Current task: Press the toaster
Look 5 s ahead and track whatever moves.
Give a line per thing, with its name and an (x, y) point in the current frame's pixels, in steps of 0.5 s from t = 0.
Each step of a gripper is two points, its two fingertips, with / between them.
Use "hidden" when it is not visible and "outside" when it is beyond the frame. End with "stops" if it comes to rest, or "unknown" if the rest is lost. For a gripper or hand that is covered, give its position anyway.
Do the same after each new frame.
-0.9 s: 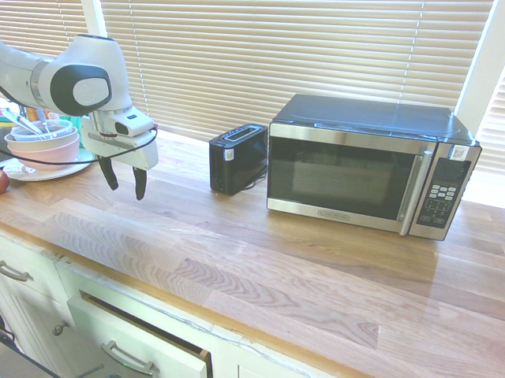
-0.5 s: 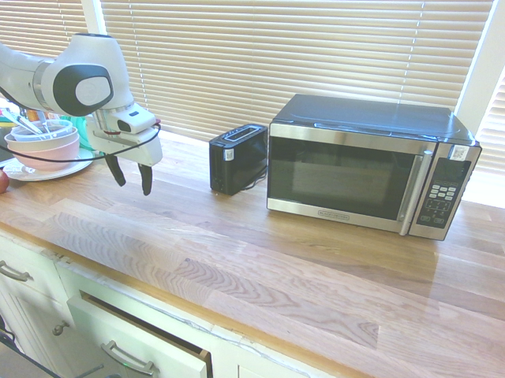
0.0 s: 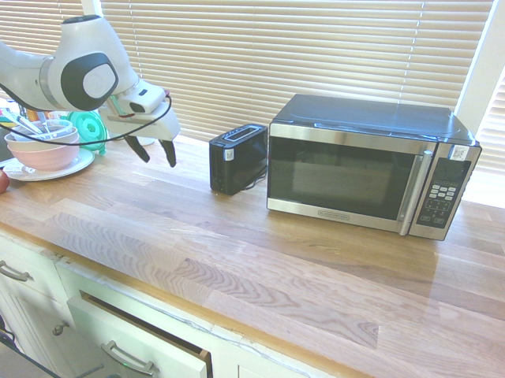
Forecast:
gripper: (174, 162)/(149, 158) (214, 136)/(190, 137) (215, 136)/(191, 135) (218, 134)/(194, 131) (226, 134)/(202, 131) (230, 133)/(206, 131) (231, 130)/(206, 129) (227, 132)/(212, 131) (220, 137)/(215, 137) (214, 140)/(214, 140) (217, 141)/(217, 141)

